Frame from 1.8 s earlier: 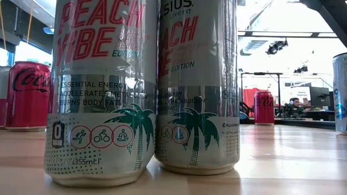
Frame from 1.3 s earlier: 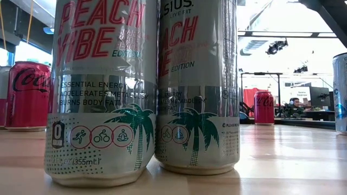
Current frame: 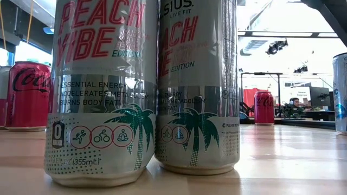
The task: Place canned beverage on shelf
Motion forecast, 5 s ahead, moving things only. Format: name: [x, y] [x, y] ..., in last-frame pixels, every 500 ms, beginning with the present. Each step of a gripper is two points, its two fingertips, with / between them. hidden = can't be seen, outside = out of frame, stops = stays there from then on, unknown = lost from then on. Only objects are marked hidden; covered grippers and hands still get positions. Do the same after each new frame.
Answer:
slim white and blue beverage can: [343, 94] [343, 94] [343, 94] [343, 94] [343, 94] [343, 94] [343, 94] [343, 94] [331, 88] [299, 75] [252, 73]
black robot gripper: outside outside outside outside outside [230, 20]/[250, 24] [297, 42]/[316, 46] [325, 62]/[339, 63] [322, 65]/[336, 65] [293, 50]/[307, 52] [243, 48]/[262, 50]

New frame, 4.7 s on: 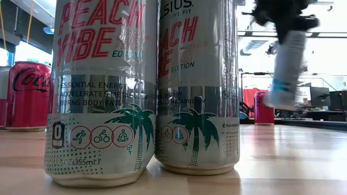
slim white and blue beverage can: [287, 69] [229, 75] hidden hidden hidden hidden hidden hidden hidden hidden hidden
black robot gripper: [281, 44]/[296, 47] [218, 50]/[239, 51] [214, 62]/[236, 63] [205, 66]/[229, 67] [202, 64]/[230, 65] outside outside outside outside outside outside

